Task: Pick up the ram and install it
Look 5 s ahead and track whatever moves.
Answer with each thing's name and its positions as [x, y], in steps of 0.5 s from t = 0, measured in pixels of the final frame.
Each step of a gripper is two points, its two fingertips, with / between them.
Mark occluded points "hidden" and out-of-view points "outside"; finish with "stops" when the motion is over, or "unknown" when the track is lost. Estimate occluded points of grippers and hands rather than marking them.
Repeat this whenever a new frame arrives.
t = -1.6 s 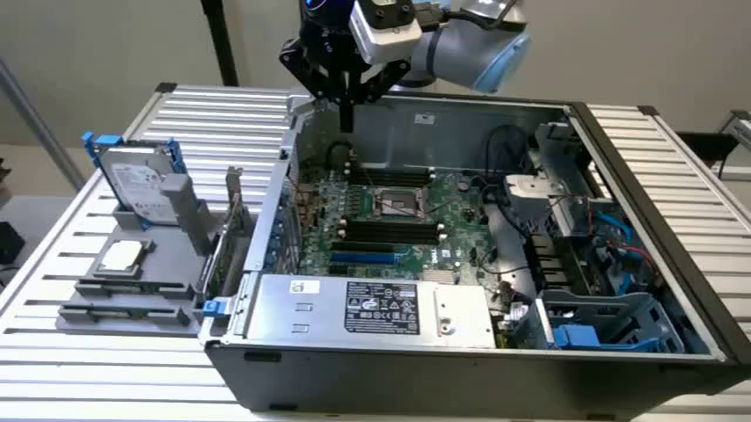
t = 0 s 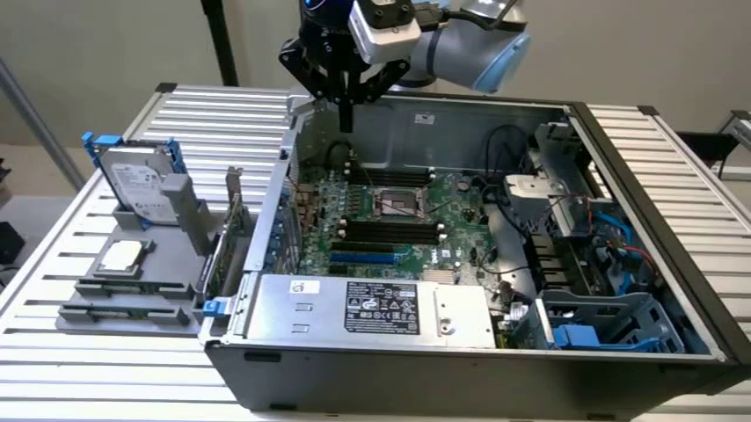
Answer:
gripper: [348, 127]/[347, 127] [335, 129]/[334, 129] [314, 132]/[314, 132] [293, 135]/[292, 135] [271, 138]/[271, 138] [250, 141]/[250, 141] [229, 145]/[229, 145] [209, 149]/[208, 149] [188, 152]/[188, 152] [168, 156]/[167, 156] [147, 161]/[147, 161]

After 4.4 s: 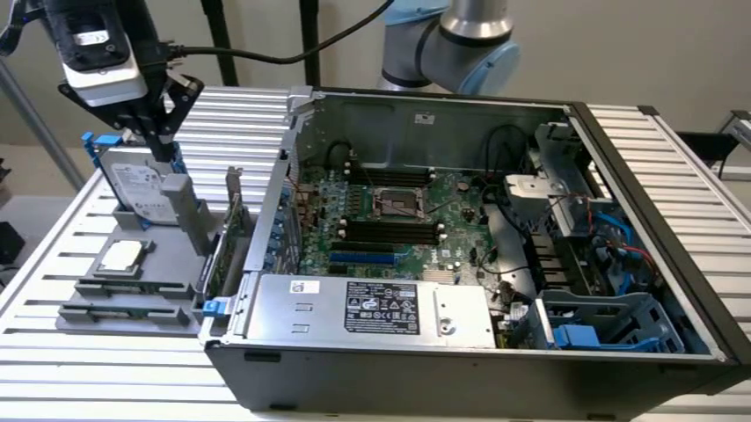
gripper: [172, 156]/[171, 156] [151, 160]/[151, 160] [134, 167]/[134, 167] [122, 177]/[122, 177] [112, 188]/[111, 188] [101, 200]/[100, 200] [91, 211]/[90, 211] [83, 220]/[82, 220] stops

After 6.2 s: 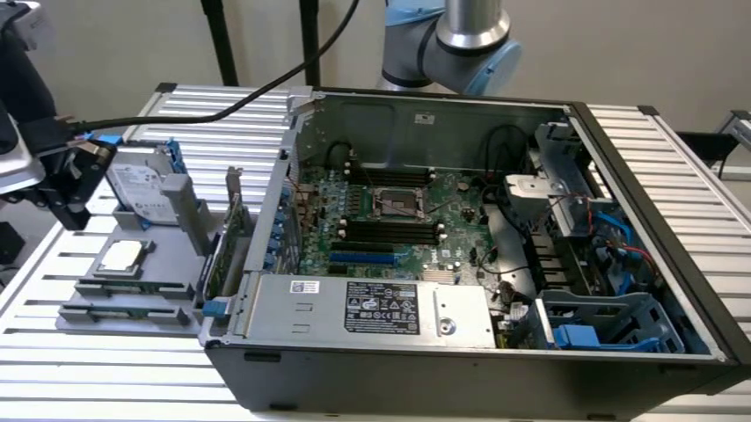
gripper: [81, 222]/[80, 222] [81, 224]/[80, 224] [81, 225]/[80, 225] [81, 227]/[81, 227] [82, 230]/[82, 230] [83, 232]/[83, 233] [85, 236]/[84, 236] [87, 239]/[86, 239] [88, 243]/[88, 243] [90, 246]/[90, 246] [92, 249]/[92, 249]

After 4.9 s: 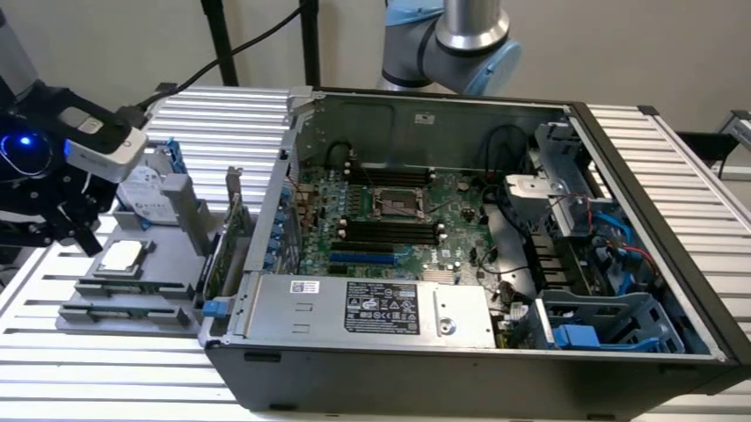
gripper: [92, 248]/[91, 249] [94, 252]/[93, 252] [95, 255]/[95, 255] [97, 257]/[96, 258] [97, 259]/[97, 259] [97, 261]/[97, 261] [98, 263]/[97, 263] [95, 267]/[95, 267] [94, 269]/[94, 270] [94, 270]/[94, 271] [99, 264]/[90, 278]

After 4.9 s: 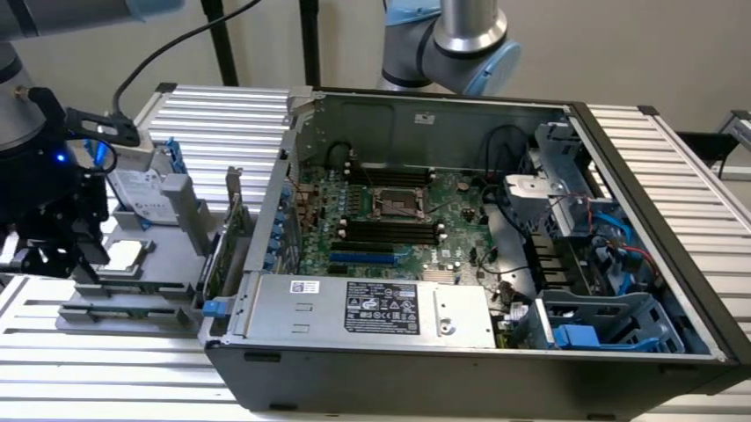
gripper: [98, 266]/[91, 276] [103, 263]/[89, 286] [107, 267]/[93, 291] [112, 272]/[98, 296] [116, 277]/[102, 301] [120, 281]/[107, 305] [123, 285]/[110, 309] [126, 289]/[114, 313] [130, 291]/[118, 315] stops

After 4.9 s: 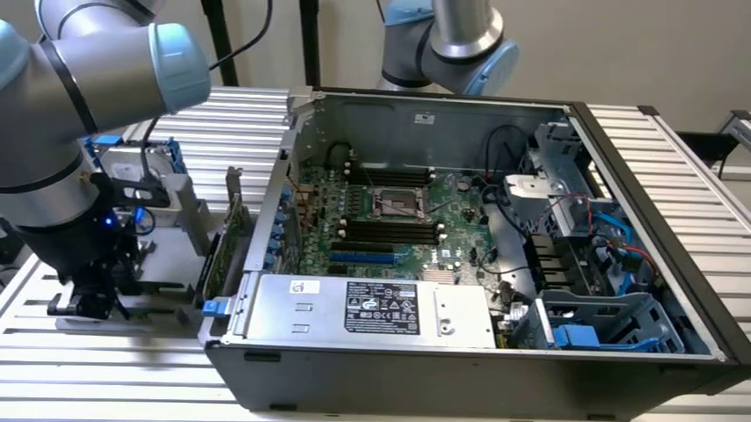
gripper: [131, 294]/[120, 317] [133, 299]/[122, 321] [134, 302]/[123, 325] [135, 304]/[124, 327] [137, 305]/[126, 327] [136, 308]/[129, 324] [136, 307]/[128, 324] [135, 308]/[128, 322] stops

